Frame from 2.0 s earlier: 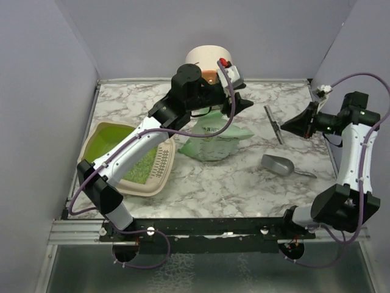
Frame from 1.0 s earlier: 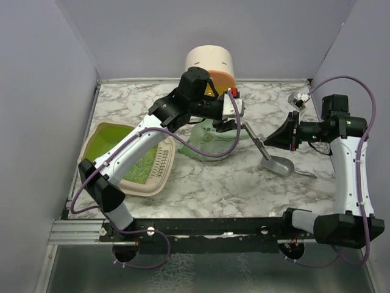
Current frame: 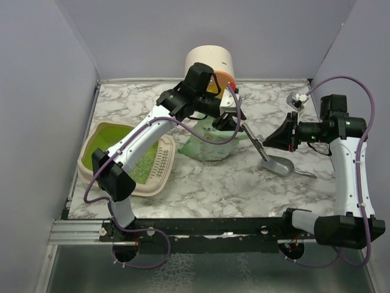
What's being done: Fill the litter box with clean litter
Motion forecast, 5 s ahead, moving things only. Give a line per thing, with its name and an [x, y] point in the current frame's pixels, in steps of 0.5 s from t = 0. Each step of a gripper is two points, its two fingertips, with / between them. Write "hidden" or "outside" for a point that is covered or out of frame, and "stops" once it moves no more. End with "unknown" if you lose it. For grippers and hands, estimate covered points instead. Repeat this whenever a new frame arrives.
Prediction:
long dark bag sealing clip: [257, 142] [257, 142] [257, 142] [257, 142] [258, 133] [257, 123] [258, 123] [258, 122] [259, 123] [260, 125] [261, 127]
robot's left gripper: [247, 120]/[244, 130] [249, 119]/[246, 129] [250, 123]/[247, 131] [248, 127]/[247, 128] [248, 115]/[248, 116] [248, 108]/[248, 109] [249, 107]/[249, 108] [249, 108]/[249, 109] [249, 105]/[249, 111] [234, 98]/[239, 119] [227, 125]/[231, 150]
robot's right gripper: [263, 142]/[263, 141] [263, 142]/[263, 141] [263, 142]/[263, 141] [263, 142]/[263, 141] [267, 133]/[272, 120] [270, 125]/[277, 105] [267, 124]/[272, 108] [264, 123]/[268, 110] [264, 119]/[264, 117] [266, 122]/[267, 120] [268, 126]/[268, 123]

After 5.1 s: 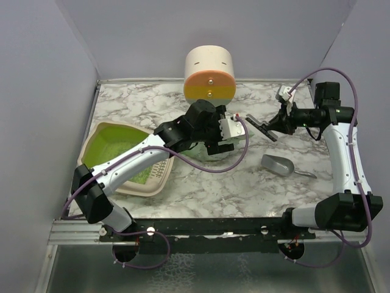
long dark bag sealing clip: [261, 128] [257, 130] [252, 132] [247, 134] [243, 136] [239, 139] [238, 137] stops
robot's left gripper: [220, 120]/[225, 145] [214, 117]/[217, 141] [215, 125]/[216, 146] [220, 136]/[220, 137] stops
robot's right gripper: [267, 126]/[268, 124] [266, 128]/[267, 126] [266, 129]/[266, 126] [253, 133]/[253, 131] [252, 131]/[252, 128] [253, 139]/[253, 137] [252, 135]/[252, 132] [256, 131]/[256, 128] [255, 132]/[255, 129] stops

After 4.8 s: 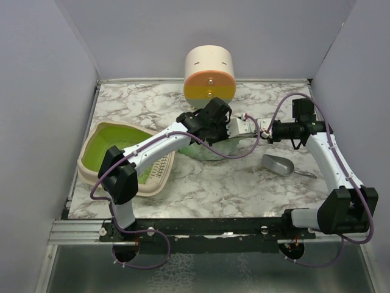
robot's right gripper: [255, 134]/[255, 131] [251, 134]/[251, 132] [246, 134]/[246, 132] [242, 134]/[242, 132] [242, 134]/[242, 132] [243, 134]/[243, 132] [243, 134]/[243, 132] [244, 136]/[244, 134] [244, 136]/[244, 133] [244, 138]/[244, 135] [244, 139]/[244, 137]

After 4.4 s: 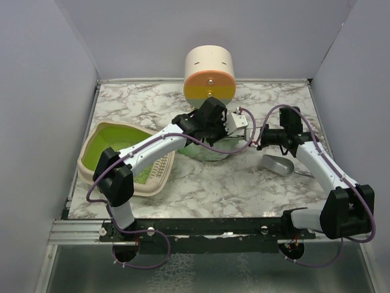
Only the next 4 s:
robot's left gripper: [223, 137]/[223, 138] [224, 139]/[224, 139] [224, 139]/[224, 140] [224, 140]/[224, 140] [224, 139]/[224, 140] [230, 116]/[236, 129] [203, 109]/[214, 120] [155, 114]/[175, 120] [138, 122]/[158, 124]
robot's right gripper: [244, 137]/[244, 134] [244, 139]/[244, 136] [242, 139]/[242, 136] [241, 139]/[241, 137] [239, 142]/[239, 135] [239, 144]/[240, 133] [253, 115]/[260, 107] [280, 108]/[296, 106] [284, 109]/[300, 108]

